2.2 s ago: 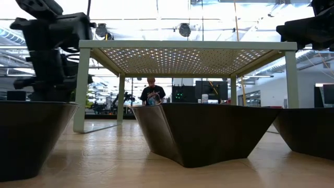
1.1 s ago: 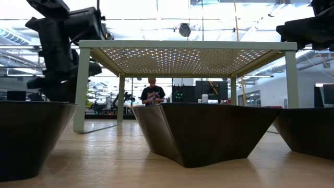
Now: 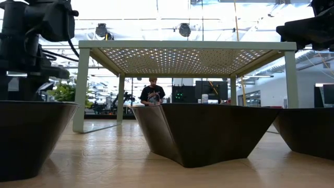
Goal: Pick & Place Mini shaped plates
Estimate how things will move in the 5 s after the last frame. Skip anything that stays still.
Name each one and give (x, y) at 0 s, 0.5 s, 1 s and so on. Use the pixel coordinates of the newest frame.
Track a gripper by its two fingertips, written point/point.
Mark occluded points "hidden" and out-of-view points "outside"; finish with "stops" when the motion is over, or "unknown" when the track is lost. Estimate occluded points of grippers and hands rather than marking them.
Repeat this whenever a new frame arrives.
robot's left gripper: outside/(18, 111) (0, 115)/(20, 119) (31, 113)/(46, 115) (26, 110)/(41, 113) (35, 113)/(49, 116) (42, 116)/(55, 118) (44, 114)/(58, 114) (34, 117)/(48, 120) (36, 118)/(44, 120) (41, 117)/(43, 118) (70, 82)/(71, 82)

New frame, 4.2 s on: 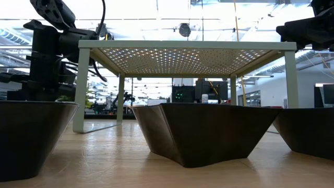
mini black plate: hidden hidden (106, 39) (124, 36) (134, 35) (116, 37) (101, 35) (103, 37) (131, 36) hidden hidden
robot's left gripper: (39, 119)/(40, 120) (59, 107)/(59, 107) (87, 63)/(88, 63) (128, 22)/(128, 22) (139, 39)/(139, 38) (126, 35)/(126, 35) (96, 32)/(96, 32) (108, 41)/(108, 41) (124, 38)/(124, 38) (130, 47)/(130, 47) (135, 53)/(135, 52)

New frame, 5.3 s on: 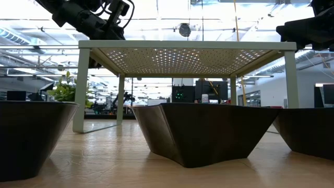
robot's left gripper: (135, 53)/(135, 53) (134, 53)/(135, 52) (134, 53)/(135, 51) (132, 52)/(135, 44) (114, 32)/(116, 19) (53, 76)/(59, 67) (29, 105)/(36, 105) (24, 127)/(29, 126) (29, 126)/(34, 124) (31, 125)/(36, 124) (42, 113)/(42, 112)

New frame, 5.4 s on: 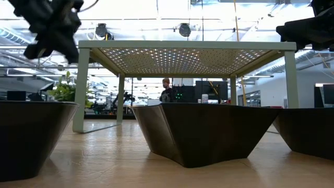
mini black plate: (83, 59) (116, 15) hidden hidden hidden hidden hidden hidden hidden hidden hidden
robot's left gripper: (82, 61)/(82, 60) (107, 22)/(107, 21) (131, 39)/(131, 39) (134, 51)/(135, 50) (134, 52)/(136, 49) (116, 36)/(118, 31) (74, 43)/(76, 38) (24, 89)/(21, 86) (25, 115)/(23, 115) (23, 120)/(21, 120) (18, 121)/(15, 121)

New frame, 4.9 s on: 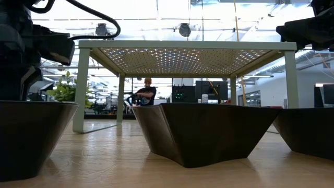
robot's left gripper: (20, 121)/(17, 121) (17, 120)/(14, 119) (10, 128)/(7, 127) (7, 129)/(4, 127) (10, 127)/(8, 128) (13, 116)/(12, 116) (12, 107)/(13, 107) (3, 125)/(3, 124) (7, 124)/(8, 124) (5, 124)/(5, 123) (7, 124)/(9, 124)

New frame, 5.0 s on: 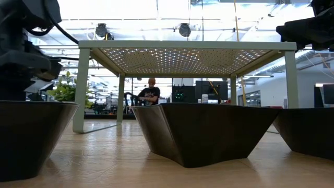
perforated metal shelf: (186, 69) (186, 69) (186, 69) (186, 69) (186, 69) (187, 69) (189, 69) (192, 69) stops
robot's left gripper: (7, 124)/(9, 124) (22, 111)/(24, 111) (14, 115)/(17, 115) (10, 125)/(13, 125) (7, 125)/(7, 125) (43, 91)/(43, 90) (98, 12)/(98, 12) (130, 24)/(130, 24) (138, 39)/(139, 38) (137, 45)/(140, 42) (68, 43)/(70, 39)

